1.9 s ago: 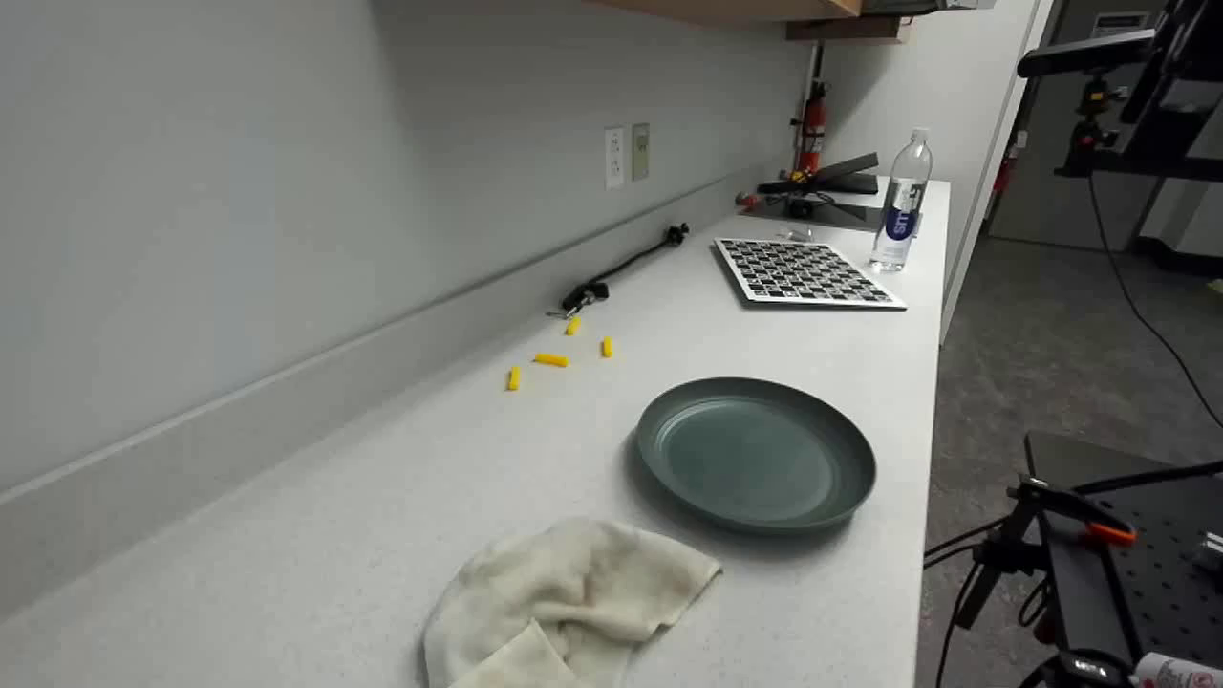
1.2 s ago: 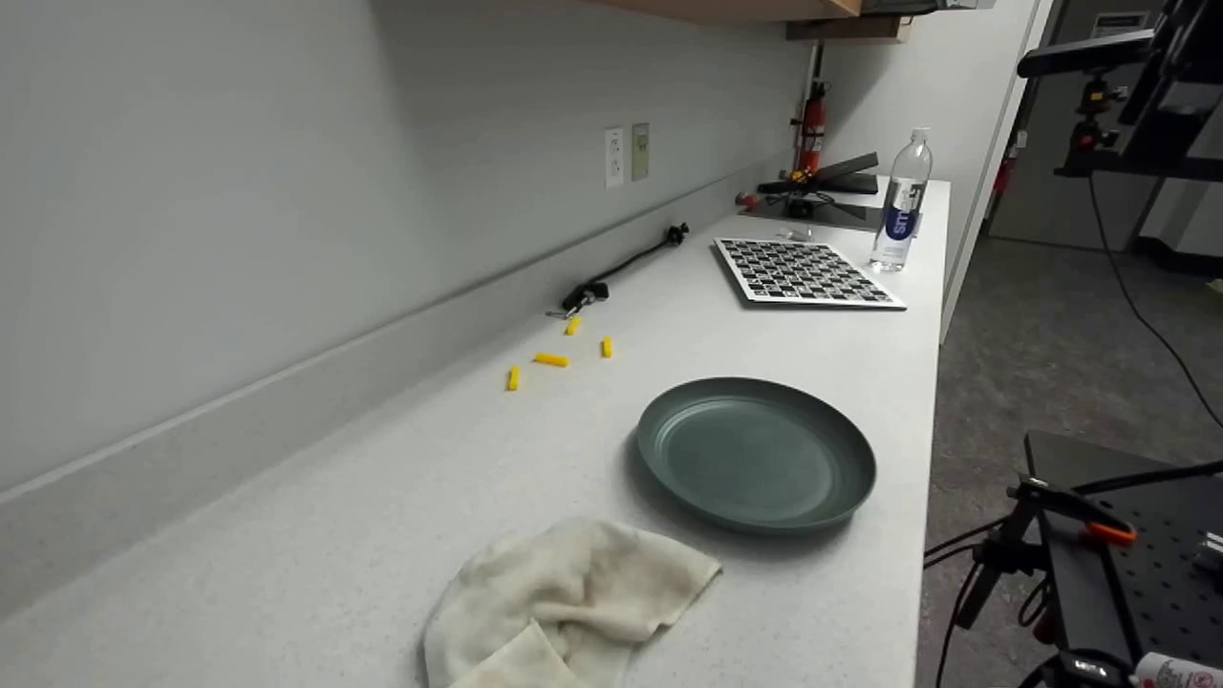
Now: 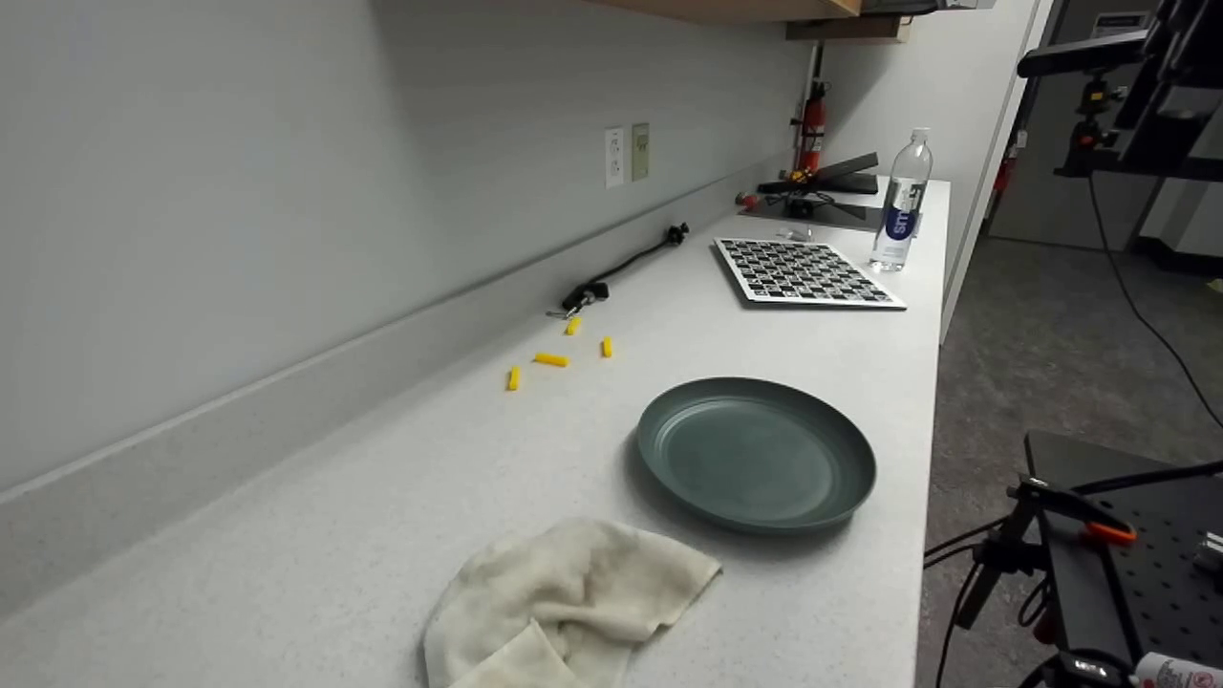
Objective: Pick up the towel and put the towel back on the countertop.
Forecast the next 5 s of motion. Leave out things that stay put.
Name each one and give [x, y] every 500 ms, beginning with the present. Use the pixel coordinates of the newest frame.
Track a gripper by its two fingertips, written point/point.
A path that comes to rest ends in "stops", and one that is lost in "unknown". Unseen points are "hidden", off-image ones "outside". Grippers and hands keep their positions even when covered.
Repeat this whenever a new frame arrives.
gripper: [1134, 124]/[1141, 161] [1131, 128]/[1138, 166] [1078, 150]/[1090, 192] [1031, 194]/[1039, 244] [1026, 200]/[1038, 253] [926, 256]/[940, 325] [787, 376]/[778, 461] [718, 461]/[695, 550] [707, 467]/[681, 557] [672, 478]/[636, 559] [583, 526]/[535, 614]

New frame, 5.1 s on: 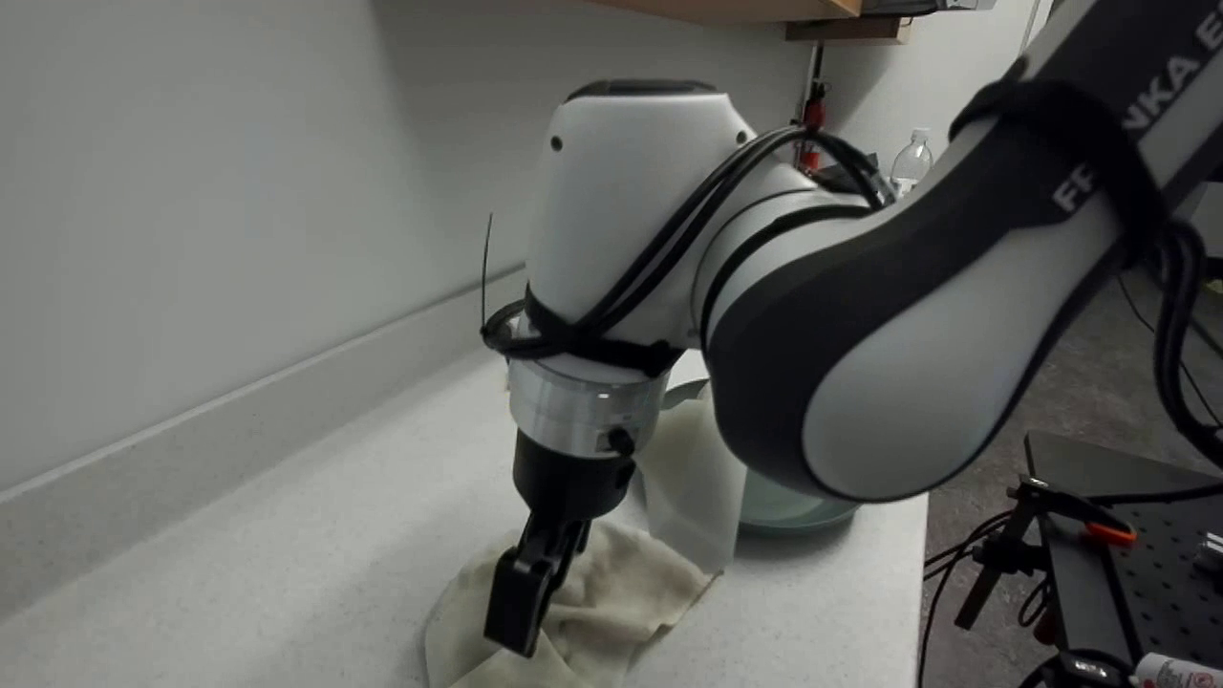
off-white towel: [558, 612] [550, 619] [539, 613] [541, 605] [602, 480] [681, 377] [688, 380] [717, 344] [768, 269] [826, 174] [827, 90]
gripper: [570, 547]/[522, 641] [557, 583]/[516, 672] [536, 597]/[519, 629] [529, 590]/[523, 600] [595, 471]/[590, 479] [673, 363]/[668, 368] [676, 371]/[671, 376] [696, 350]/[691, 354] [759, 269]/[754, 271] [809, 154]/[804, 155] [807, 30]/[801, 27]

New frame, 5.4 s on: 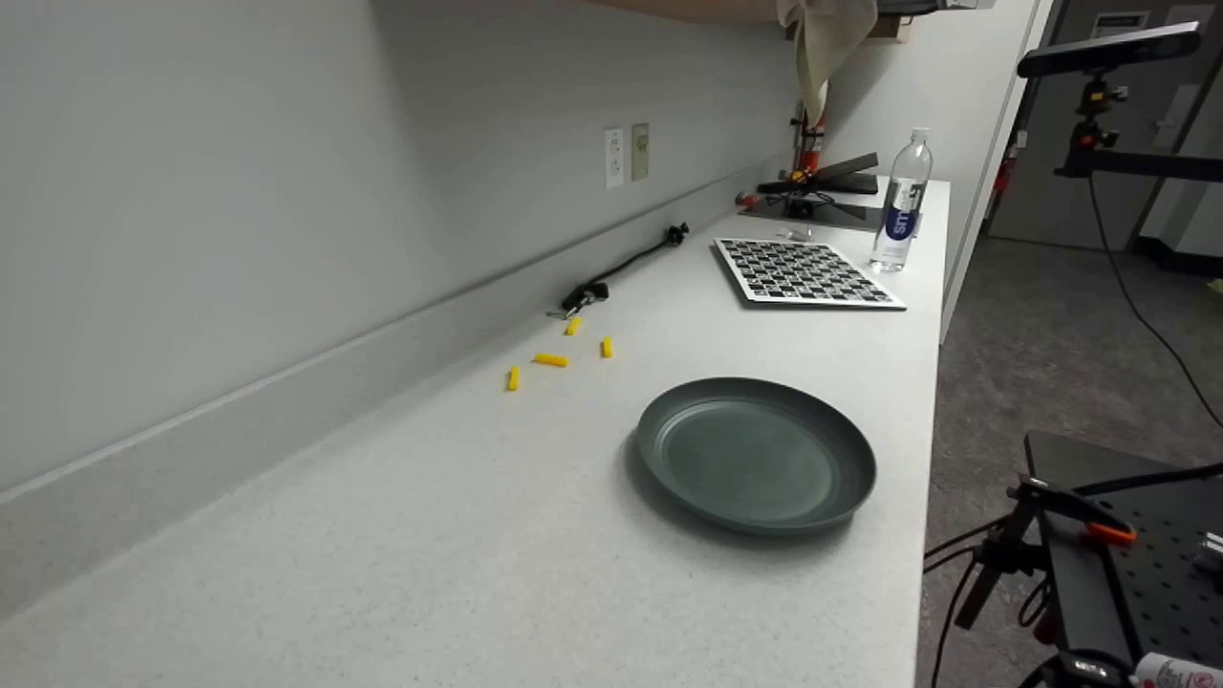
off-white towel: [827, 23] [808, 0] [774, 0] [741, 18] [708, 36] [686, 29] [675, 64] [685, 200] [701, 367] [660, 441] [610, 501]
gripper: outside outside outside outside [677, 16]/[670, 13] [661, 1]/outside [653, 28]/[645, 26] [681, 257]/[674, 258] [698, 378]/[692, 382] [633, 429]/[628, 434] [604, 495]/[598, 504]

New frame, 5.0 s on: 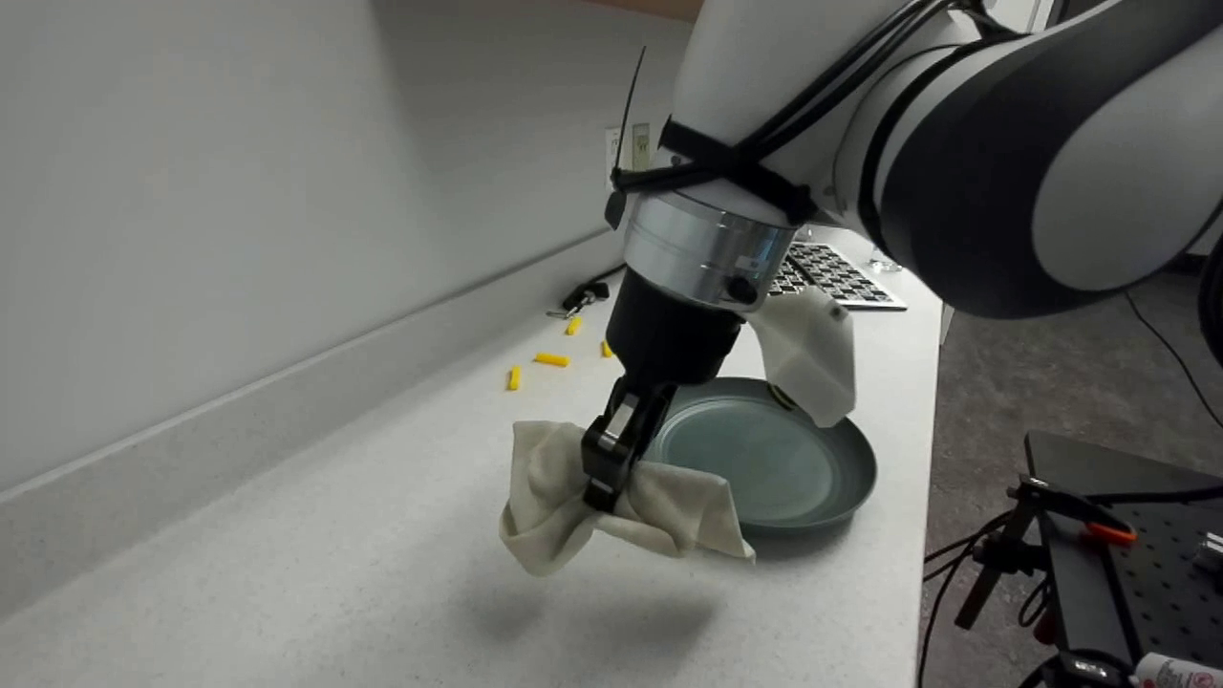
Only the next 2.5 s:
off-white towel: [610, 501] [612, 540] [614, 580] [615, 606] stops
gripper: [604, 495]/[598, 504] [615, 449]/[582, 489] [660, 355]/[620, 394] [727, 301]/[693, 332] [781, 273]/[753, 302] [784, 274]/[756, 303]

